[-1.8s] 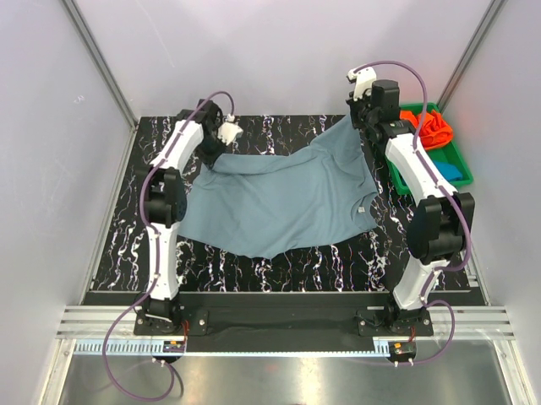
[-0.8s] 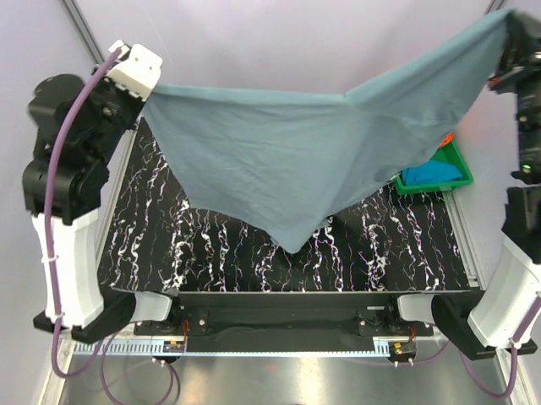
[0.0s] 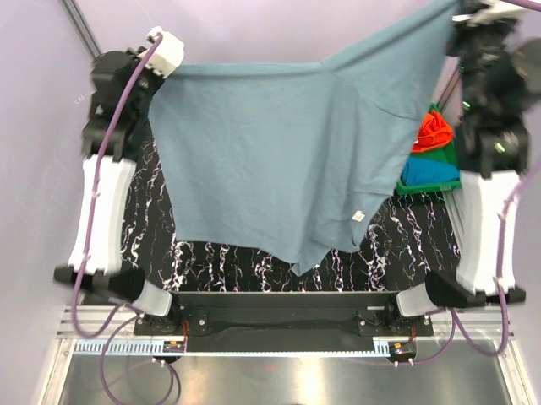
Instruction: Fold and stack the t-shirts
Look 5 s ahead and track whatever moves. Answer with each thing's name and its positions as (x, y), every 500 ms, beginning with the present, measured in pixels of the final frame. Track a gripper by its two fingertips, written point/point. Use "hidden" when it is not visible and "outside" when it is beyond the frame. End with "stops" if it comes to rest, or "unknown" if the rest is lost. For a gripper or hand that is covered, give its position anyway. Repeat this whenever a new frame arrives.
grey-blue t-shirt: (289, 145) (270, 129) (282, 145) (295, 161) (286, 189) (282, 182) (290, 142) (324, 138) (311, 159) (303, 137) (318, 117)
robot's left gripper: (136, 67)/(136, 67) (144, 71)/(144, 71) (80, 79)/(80, 79) (110, 54)/(110, 54) (182, 146)/(182, 146) (184, 139)/(184, 139) (154, 90)/(154, 90) (151, 92)/(151, 92) (122, 78)/(122, 78) (82, 86)/(82, 86) (110, 64)/(110, 64)
robot's right gripper: outside (423, 31)/(423, 31) outside outside (393, 98)/(393, 98) (376, 82)/(376, 82) (434, 45)/(434, 45) outside (513, 29)/(513, 29) outside outside

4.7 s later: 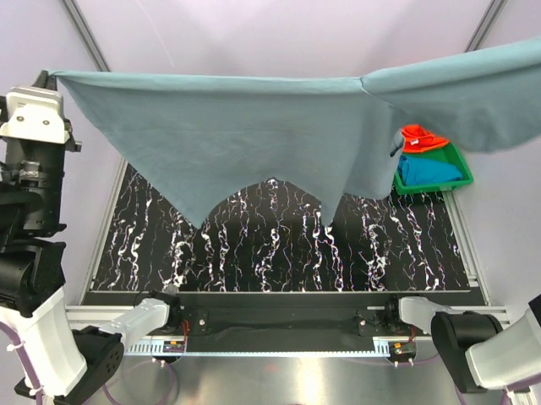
grey-blue t-shirt: (306, 120) (324, 116) (341, 112) (329, 131) (310, 157) (291, 183) (281, 191) (275, 193) (275, 200) (274, 201) (274, 207)
robot's left gripper: (52, 69)/(52, 69) (142, 67)/(142, 67) (107, 87)/(107, 87) (72, 72)/(72, 72) (172, 95)/(172, 95) (190, 137)/(190, 137) (180, 130)/(180, 130) (173, 134)/(173, 134) (171, 142)/(171, 142) (169, 148)/(169, 148) (174, 163)/(174, 163)
robot's right gripper: outside (473, 9)/(473, 9) (535, 27)/(535, 27) outside (447, 18)/(447, 18) (382, 93)/(382, 93) (365, 89)/(365, 89) (355, 99)/(355, 99) (360, 126)/(360, 126) (363, 128)/(363, 128) (360, 147)/(360, 147)

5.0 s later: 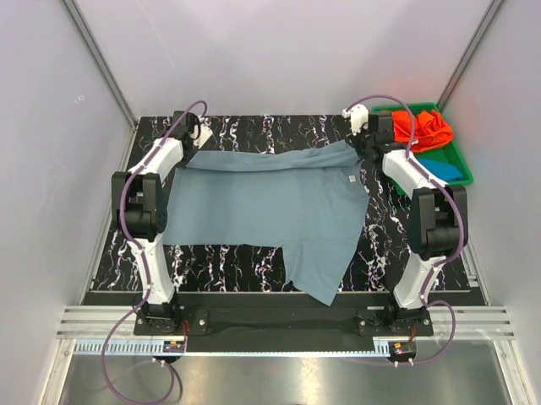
robot's left gripper: (174, 164)/(174, 164) (175, 170)/(175, 170) (170, 170)/(185, 181) (174, 134)/(197, 146) (202, 168)/(220, 175) (202, 169)/(221, 175) (203, 169)/(221, 175) (203, 173)/(221, 179) (203, 172)/(221, 178) (201, 170)/(220, 176) (202, 169)/(221, 174)
robot's right gripper: (360, 148)/(360, 148) (357, 155)/(357, 155) (351, 167)/(351, 167) (343, 148)/(358, 140) (327, 160)/(337, 155) (314, 166)/(323, 161) (316, 169)/(322, 166) (319, 166)/(319, 166) (306, 180)/(306, 180) (299, 200)/(306, 194) (315, 171)/(326, 169)

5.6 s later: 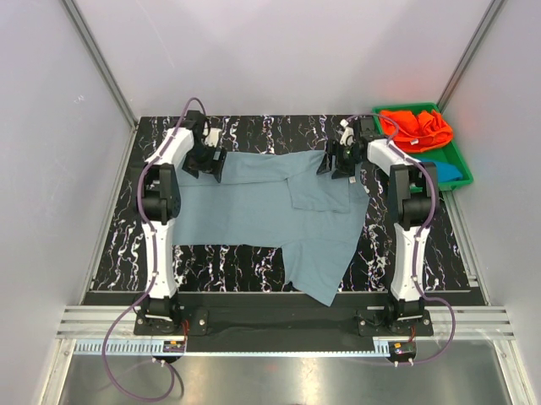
grey-blue t-shirt: (274, 208) (275, 204) (275, 199) (275, 194) stops
robot's left gripper: (198, 177)/(220, 181) (197, 169)/(218, 173) (197, 160)/(219, 164) (198, 155)/(221, 160) (198, 151)/(221, 156) (184, 133)/(211, 143) (177, 182)/(200, 192) stops
robot's right gripper: (318, 173)/(332, 177) (323, 161)/(336, 166) (321, 153)/(335, 158) (322, 150)/(335, 155) (322, 151)/(338, 156) (339, 161)/(358, 148) (348, 249)/(350, 233) (332, 247)/(334, 234) (338, 276)/(338, 262) (334, 279)/(332, 265) (333, 281)/(331, 269)

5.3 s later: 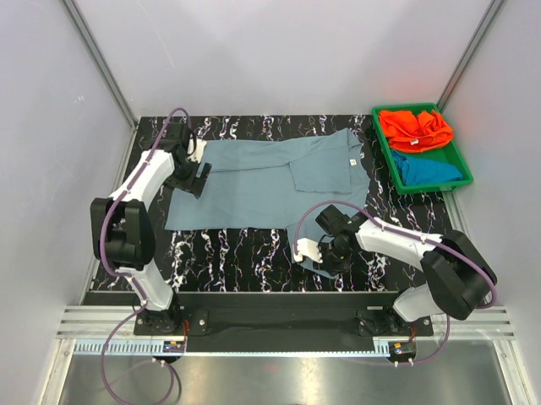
grey-blue t-shirt: (275, 192) (275, 192) (275, 192) (275, 191) (275, 189) (276, 184) (275, 180) (272, 175) (272, 171) stops
robot's left gripper: (174, 190)/(198, 197) (172, 213)/(191, 213) (164, 220)/(180, 218) (166, 231)/(174, 229) (172, 226)/(172, 226) (167, 204)/(167, 204) (169, 196)/(169, 196) (171, 187)/(171, 187) (174, 173)/(174, 173) (180, 168)/(180, 168) (175, 169)/(175, 169)
robot's right gripper: (331, 274)/(331, 272) (331, 273)/(331, 273) (330, 272)/(330, 272) (329, 271)/(329, 271) (323, 260)/(323, 260) (319, 238)/(319, 238) (339, 202)/(339, 202) (339, 162)/(339, 162) (335, 136)/(335, 136) (334, 140)/(334, 140) (336, 132)/(336, 132)

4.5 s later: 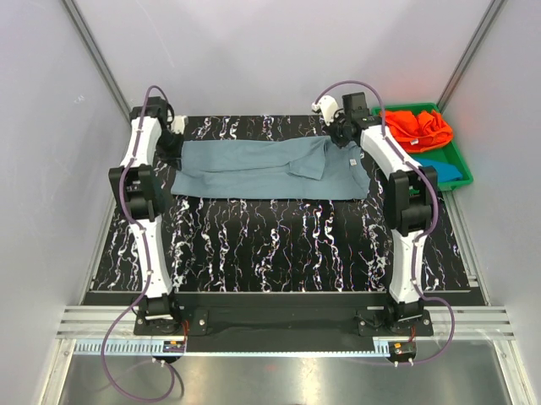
robot's left gripper: (180, 169)/(180, 169) (175, 169)/(176, 169) (164, 173)/(187, 174) (187, 173)/(209, 175) (196, 184)/(216, 186) stops
robot's right gripper: (334, 141)/(334, 141) (336, 131)/(336, 131) (329, 143)/(346, 130) (313, 167)/(326, 158) (310, 177)/(321, 170) (315, 169)/(322, 163) (316, 168)/(316, 168) (312, 176)/(316, 172) (310, 176)/(312, 174) (314, 169)/(314, 169) (302, 148)/(310, 139)

